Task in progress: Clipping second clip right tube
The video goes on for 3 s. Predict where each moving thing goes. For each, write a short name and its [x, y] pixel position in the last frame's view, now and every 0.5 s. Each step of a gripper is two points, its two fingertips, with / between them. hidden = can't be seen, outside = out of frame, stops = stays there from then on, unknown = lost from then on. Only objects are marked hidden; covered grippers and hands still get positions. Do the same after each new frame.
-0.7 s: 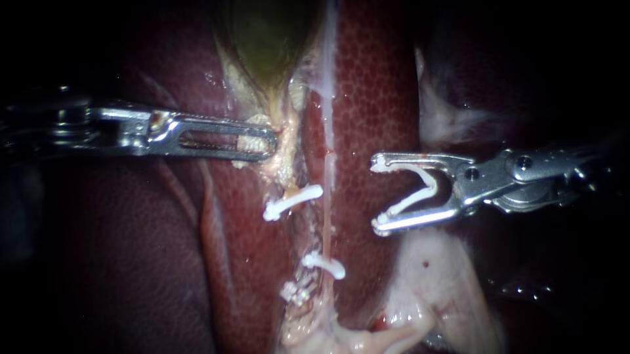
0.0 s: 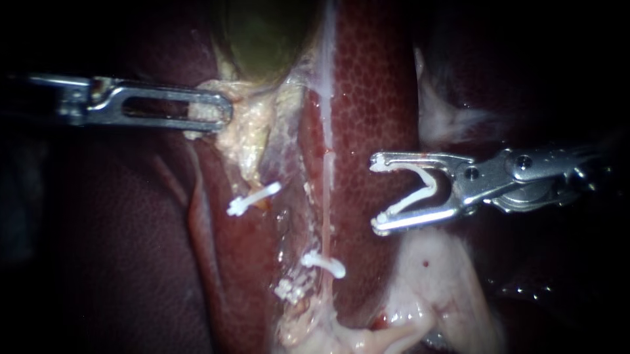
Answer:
white surgical clip: [406, 189] [403, 191] [374, 215] [346, 239] [322, 258] [317, 259] [318, 253]
pale gallbladder neck tissue: [242, 130] [228, 120] [231, 123] [234, 126] stops
white surgical clip: [253, 200] [238, 195] [240, 196] [242, 198] stops
left gripper: [232, 109]/[228, 116] [215, 102]/[211, 108] [217, 104]/[213, 110] [219, 106]/[215, 112] stops
right gripper: [372, 158]/[374, 228] [370, 161]/[372, 231] [344, 188]/[345, 250] [317, 215]/[319, 270] [295, 241]/[296, 282] [290, 253]/[290, 267] [291, 246]/[291, 260]

